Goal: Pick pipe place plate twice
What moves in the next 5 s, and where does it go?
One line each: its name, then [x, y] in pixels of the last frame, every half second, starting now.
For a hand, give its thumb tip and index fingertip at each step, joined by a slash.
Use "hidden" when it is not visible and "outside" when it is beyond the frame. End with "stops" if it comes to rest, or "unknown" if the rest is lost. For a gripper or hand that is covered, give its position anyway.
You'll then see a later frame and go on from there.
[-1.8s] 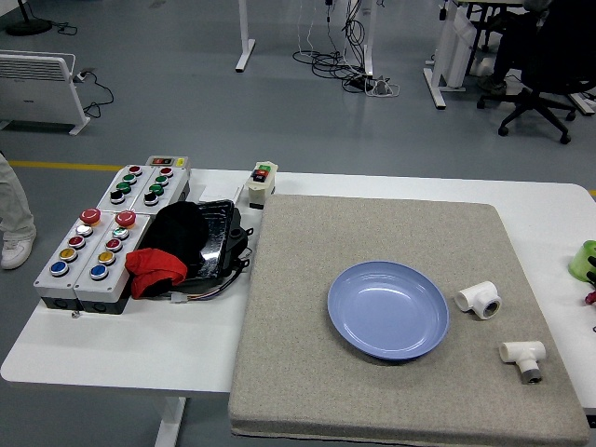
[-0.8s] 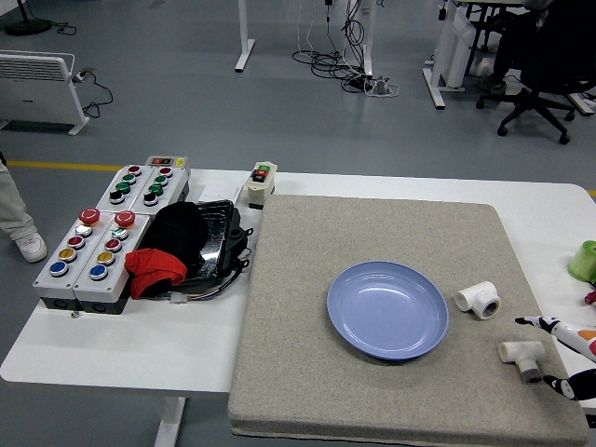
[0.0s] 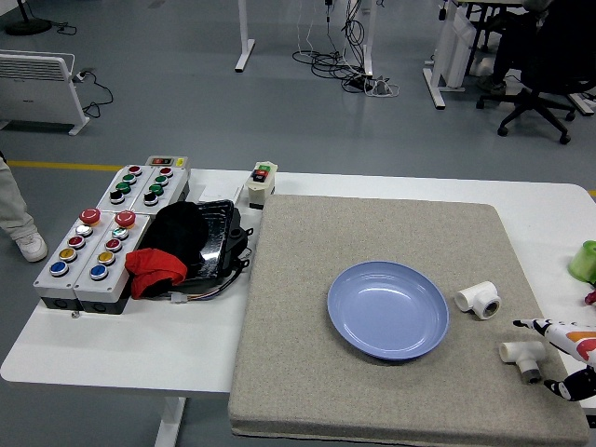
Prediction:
white tee pipe fitting with protruding metal thread: [524, 359] [524, 359] [523, 360] [520, 359] [509, 339] [452, 295] [409, 292] [406, 316] [396, 332] stops
five-fingered robot hand: [545, 382]/[514, 323] [538, 381]/[510, 326] [532, 382]/[507, 334] [527, 381]/[504, 341] [517, 362]/[494, 321] [461, 318]/[437, 278] [419, 313]/[395, 277] [427, 314]/[401, 263] [487, 309]/[468, 259] [469, 312]/[457, 262] [474, 315]/[461, 273]

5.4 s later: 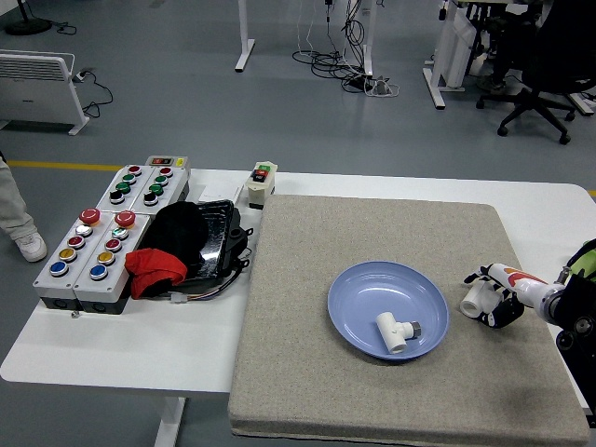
white tee pipe fitting with threaded socket: [481, 300] [467, 277] [421, 258] [376, 276] [369, 290] stops
five-fingered robot hand: [478, 317]/[465, 281] [464, 295]/[451, 262] [419, 276]/[403, 243] [380, 291]/[361, 254] [381, 296]/[361, 243] [459, 218]/[470, 164] [570, 199]/[583, 158] [593, 240]/[594, 192] [592, 251]/[594, 206] [593, 259]/[594, 211] [593, 261]/[594, 213]

